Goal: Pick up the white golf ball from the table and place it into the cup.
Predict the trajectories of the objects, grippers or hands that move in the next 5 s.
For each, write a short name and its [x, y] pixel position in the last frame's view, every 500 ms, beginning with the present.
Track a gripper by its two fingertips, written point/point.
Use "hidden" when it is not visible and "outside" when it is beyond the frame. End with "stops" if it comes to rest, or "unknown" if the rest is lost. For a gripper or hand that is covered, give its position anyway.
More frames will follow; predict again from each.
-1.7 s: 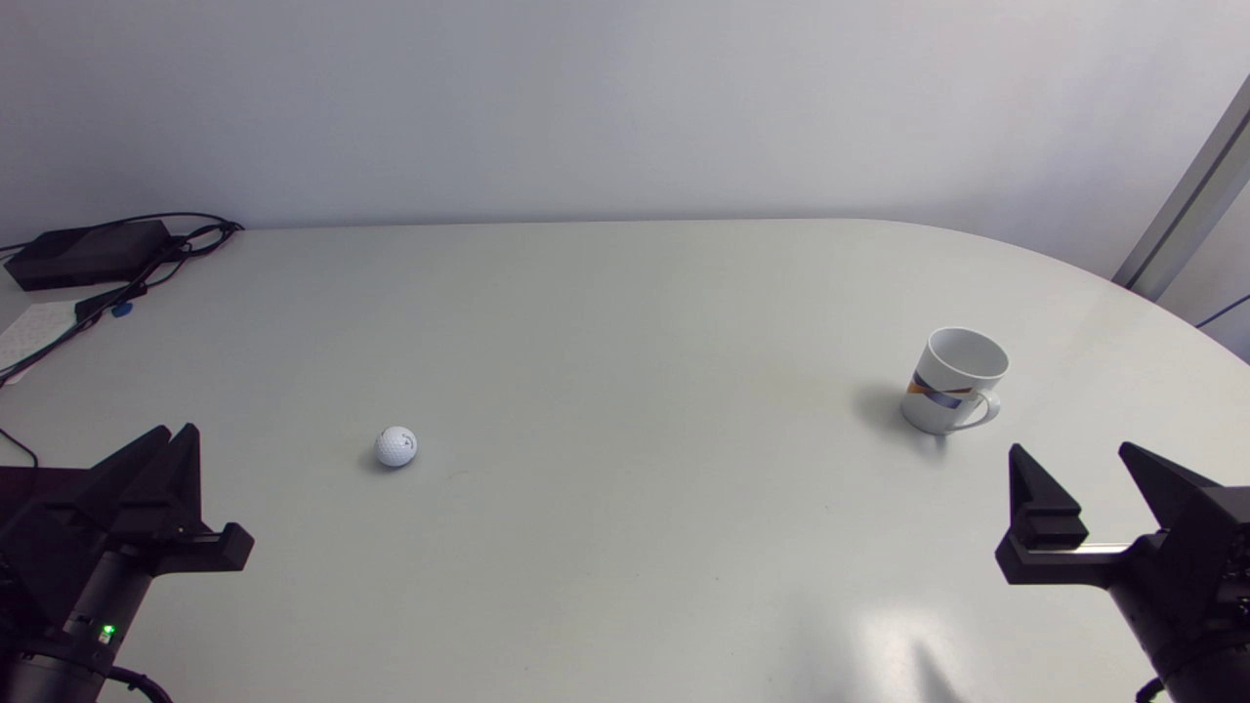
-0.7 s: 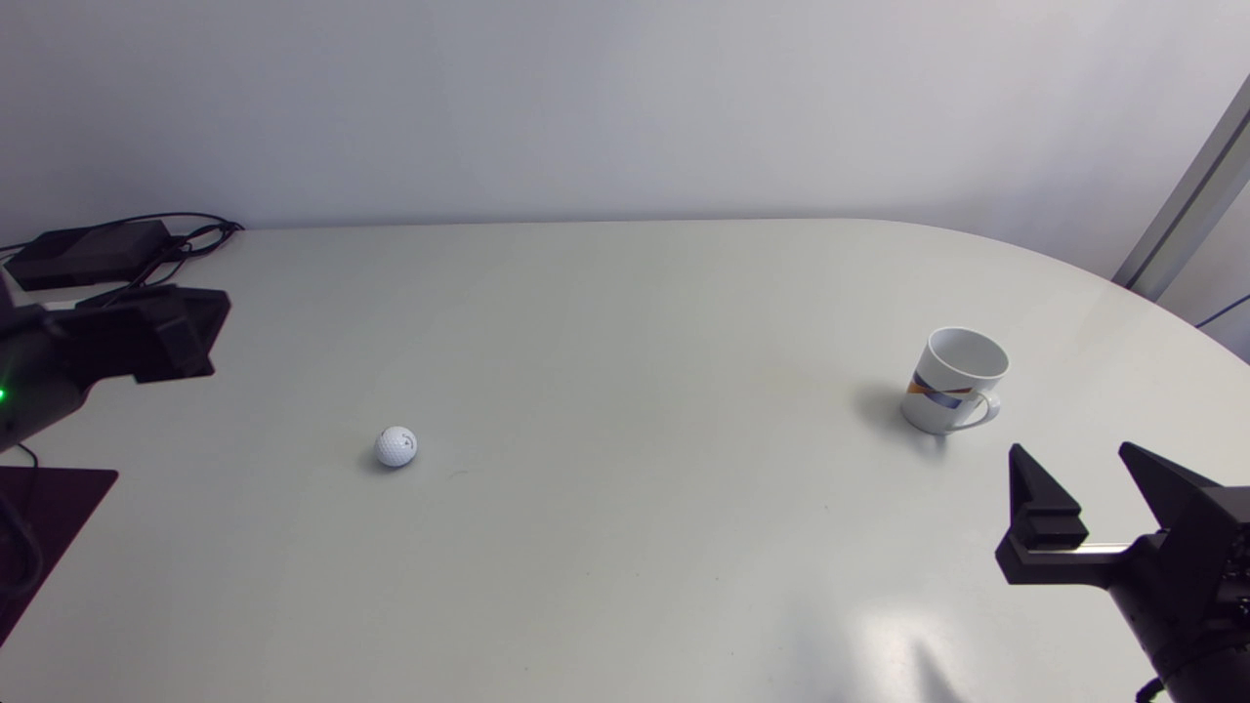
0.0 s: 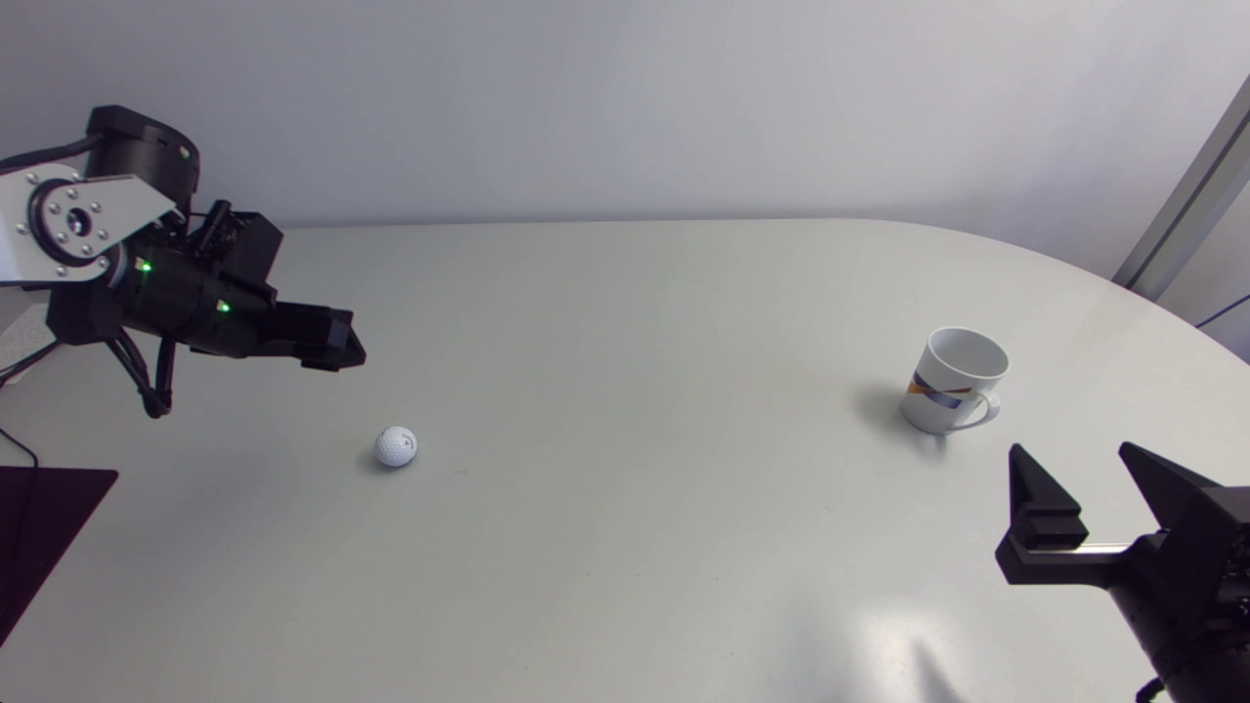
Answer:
white golf ball: [396, 447] hidden hidden hidden hidden hidden [498, 441] [514, 450] [545, 461] [594, 464] [634, 469]
robot's left gripper: [296, 357]/[368, 369] [353, 427]/[412, 453] [366, 440]/[423, 469] [377, 448]/[422, 471] [382, 448]/[415, 465] [374, 415]/[403, 432] [459, 413]/[475, 446] [535, 459]/[546, 498] [548, 456]/[558, 496] [597, 458]/[606, 503] [638, 462]/[646, 511]
robot's right gripper: [1001, 455]/[1117, 454] [1001, 455]/[1117, 454] [1001, 455]/[1117, 454] [1001, 455]/[1117, 454] [1001, 455]/[1117, 454] [1001, 455]/[1117, 454] [1001, 455]/[1117, 454] [994, 455]/[1110, 452] [959, 460]/[1069, 449] [937, 425]/[1041, 416] [885, 328]/[945, 371]

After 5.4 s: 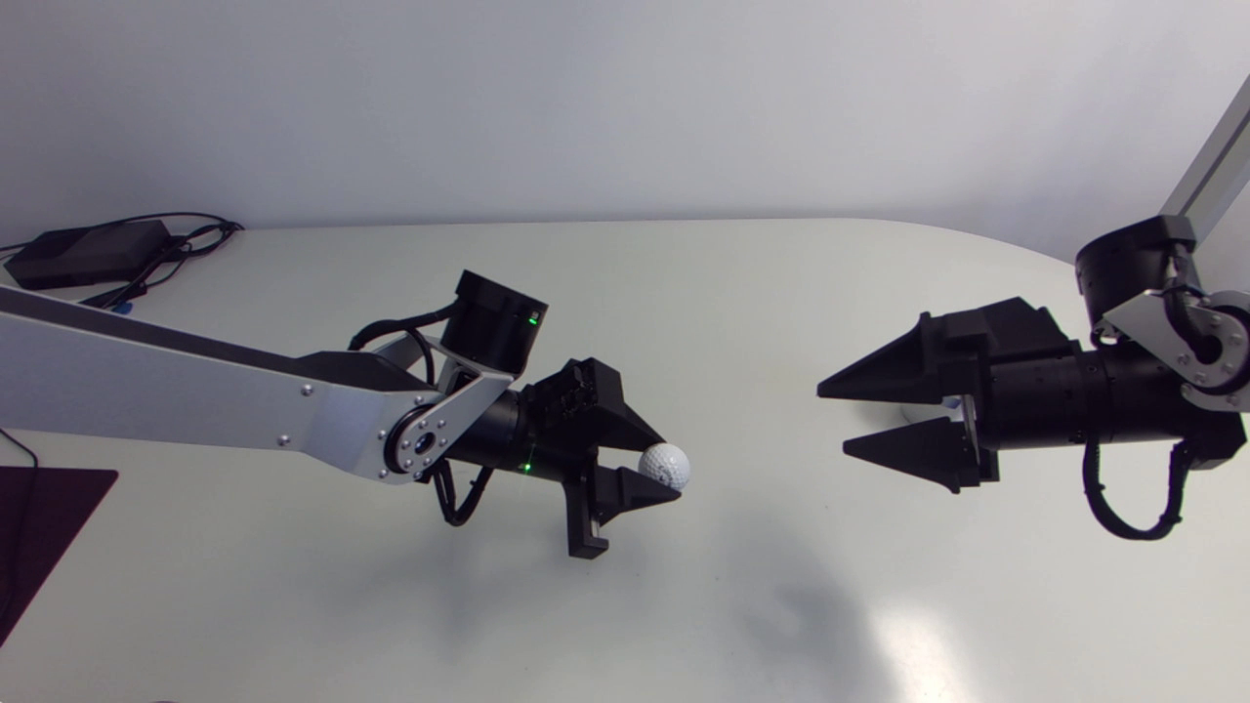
white golf ball: [664, 469] [693, 445] [701, 437] [713, 449] [720, 448] [722, 445] [720, 444] [719, 443] [777, 413] [883, 350] [949, 332]
robot's left gripper: [672, 461]/[680, 505] [702, 439]/[710, 483] [716, 431]/[725, 476] [717, 438]/[726, 483] [731, 439]/[739, 485] [732, 437]/[741, 483] [733, 435]/[742, 480] [732, 423]/[747, 485] [703, 398]/[726, 479] [527, 287]/[577, 347] [365, 274]/[446, 306]
robot's right gripper: [811, 393]/[840, 455] [732, 458]/[773, 498] [715, 465]/[762, 495] [716, 432]/[762, 463] [690, 438]/[737, 465] [691, 439]/[728, 458] [696, 442]/[726, 457] [694, 446]/[721, 458] [750, 418]/[775, 434] [861, 345]/[893, 355] [924, 329]/[961, 331]

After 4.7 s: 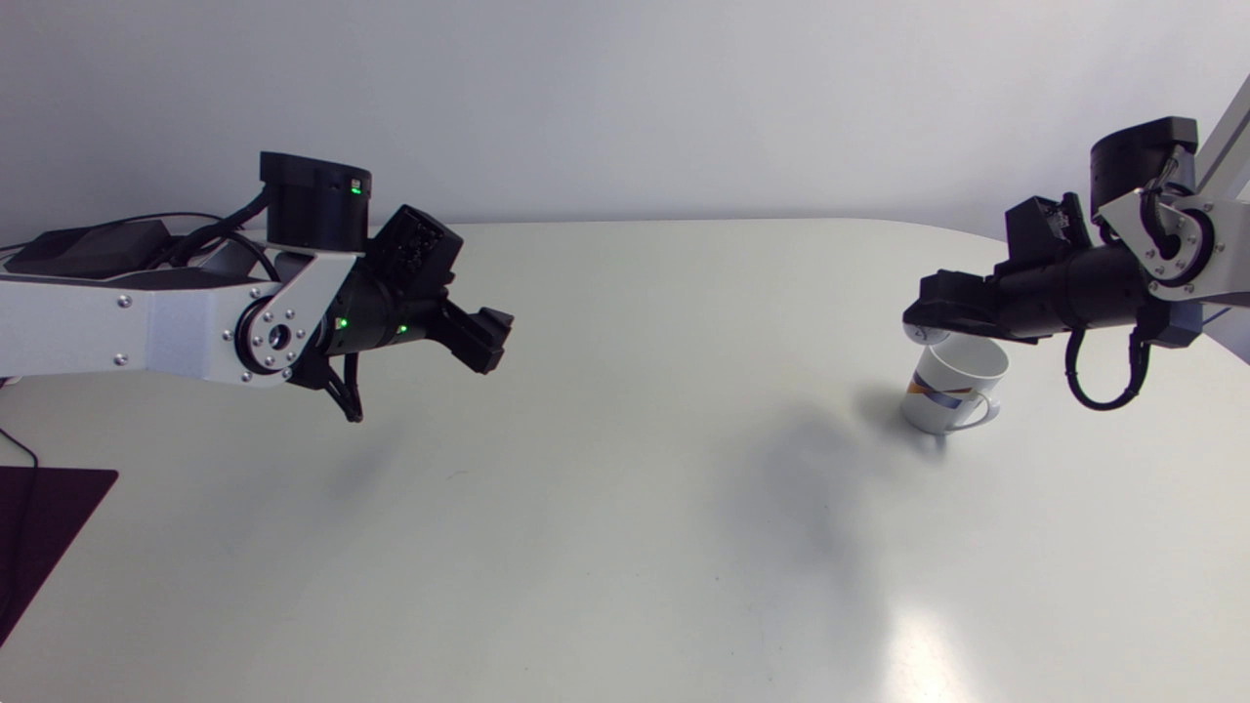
white golf ball: [928, 322] [963, 338] hidden hidden [971, 346] [973, 341] [972, 338] hidden hidden hidden hidden
robot's left gripper: [455, 281]/[517, 330] [315, 286]/[405, 314] [194, 297]/[314, 318] [96, 311]/[244, 335] [54, 347]/[211, 376] [66, 388]/[217, 420] [46, 411]/[198, 421] [85, 411]/[232, 421] [111, 424]/[252, 438] outside/[113, 378] outside/[95, 359]
robot's right gripper: [901, 325]/[935, 331] [933, 341]/[970, 343] [952, 354]/[989, 355] [954, 350]/[992, 350] [944, 342]/[983, 339] [946, 343]/[986, 339] [944, 347]/[983, 343] [941, 344]/[982, 339] [944, 320]/[1024, 311] [974, 233]/[1087, 217] [1019, 352]/[1163, 330]

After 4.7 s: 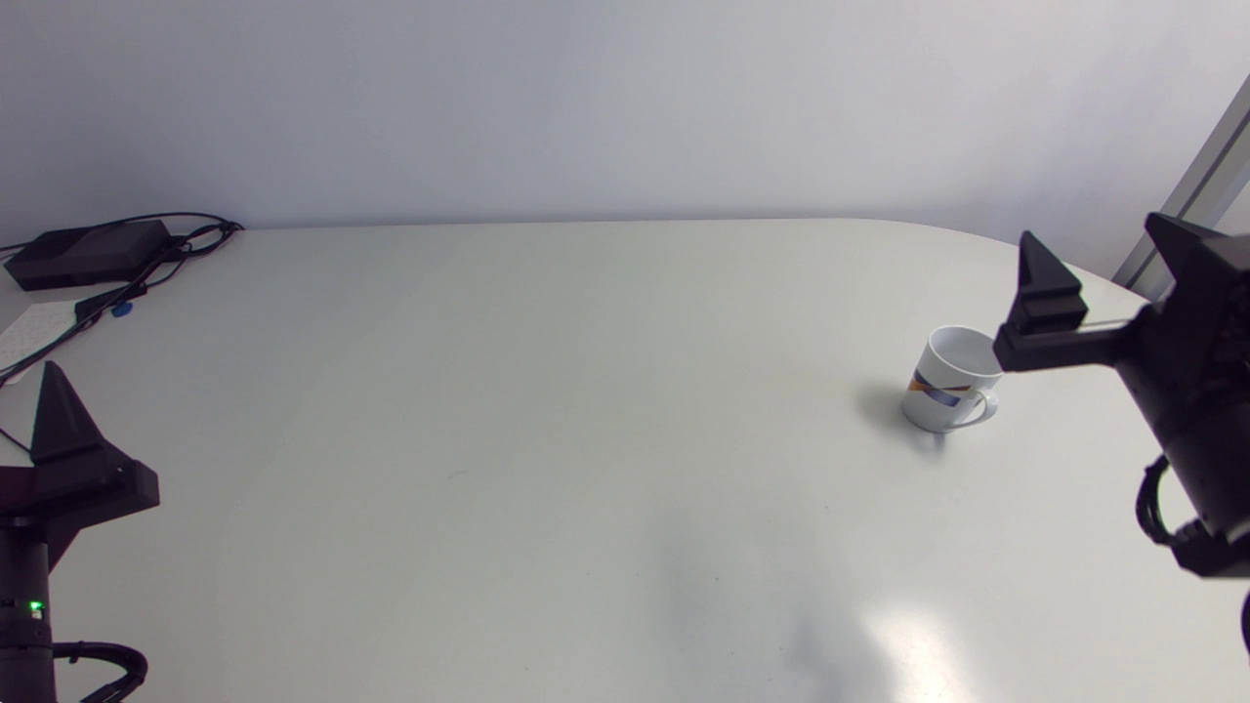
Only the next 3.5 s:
robot's left gripper: outside/[75, 368] outside/[103, 353] [41, 369]/[170, 363] [142, 424]/[257, 429] stops
robot's right gripper: [1010, 244]/[1144, 225] [1018, 383]/[1166, 358] [1013, 403]/[1158, 380] [987, 438]/[1118, 415] [939, 456]/[1060, 413] [986, 442]/[1119, 413] [980, 438]/[1111, 415] [1009, 434]/[1143, 419]

